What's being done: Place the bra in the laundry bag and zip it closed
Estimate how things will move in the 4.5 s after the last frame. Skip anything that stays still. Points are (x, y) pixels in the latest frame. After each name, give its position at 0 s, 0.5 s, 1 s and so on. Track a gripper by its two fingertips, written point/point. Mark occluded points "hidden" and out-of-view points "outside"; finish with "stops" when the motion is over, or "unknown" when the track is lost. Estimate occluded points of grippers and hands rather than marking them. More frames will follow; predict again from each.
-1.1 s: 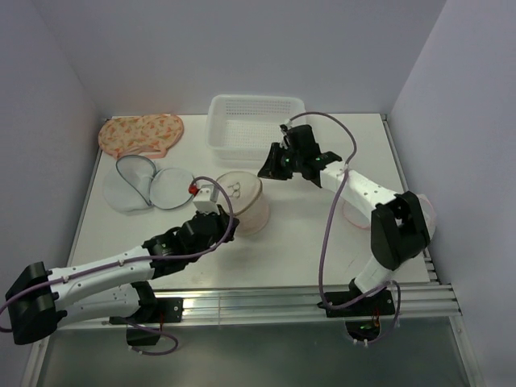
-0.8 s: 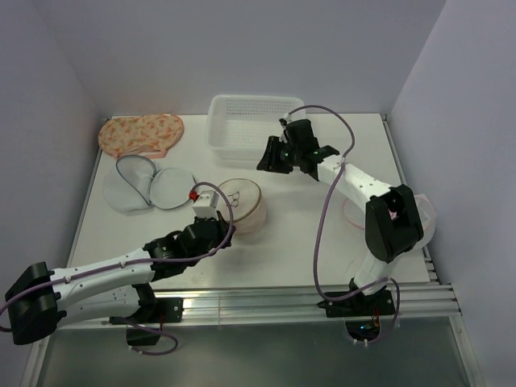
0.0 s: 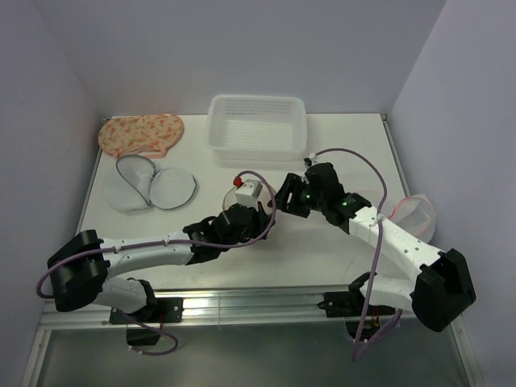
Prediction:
round beige mesh laundry bag: (248, 207) (251, 208) (253, 199) (246, 196) (246, 199) stops
robot's left gripper: (274, 221)/(274, 221) (269, 222)/(269, 222) (236, 217)/(236, 217) (239, 219)/(239, 219) (255, 215)/(255, 215) (260, 213)/(260, 213) (258, 215)/(258, 215) (247, 219)/(247, 219) (240, 219)/(246, 219) (229, 208)/(245, 208)
robot's right gripper: (268, 204)/(281, 209) (270, 206)/(272, 207) (275, 197)/(276, 198) (268, 186)/(269, 186) (257, 179)/(272, 181) (261, 199)/(273, 202) (262, 201)/(262, 201) (264, 200)/(264, 200) (265, 198)/(267, 199) (264, 183)/(284, 188)

